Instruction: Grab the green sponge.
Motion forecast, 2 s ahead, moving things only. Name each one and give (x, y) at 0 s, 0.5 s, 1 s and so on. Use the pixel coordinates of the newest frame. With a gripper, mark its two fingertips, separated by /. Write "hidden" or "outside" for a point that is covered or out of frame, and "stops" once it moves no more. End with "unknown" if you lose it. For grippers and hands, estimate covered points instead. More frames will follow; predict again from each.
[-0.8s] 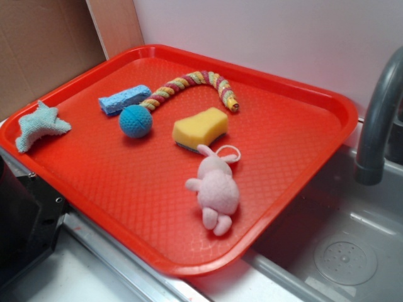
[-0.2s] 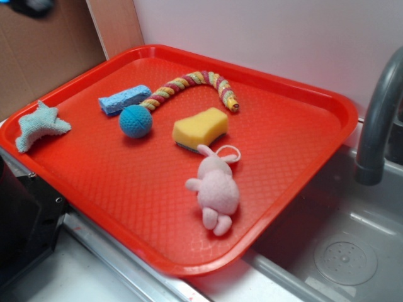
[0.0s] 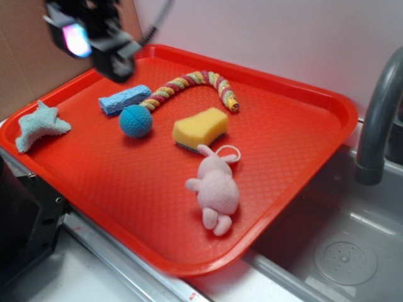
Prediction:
yellow sponge with green scouring pad: (200, 130) (200, 130) (200, 130) (185, 123) (112, 54)
robot's right gripper: (89, 57)/(123, 75) (194, 105)/(227, 125) (201, 120)/(229, 143) (189, 135)/(207, 152) (116, 50)/(135, 63)

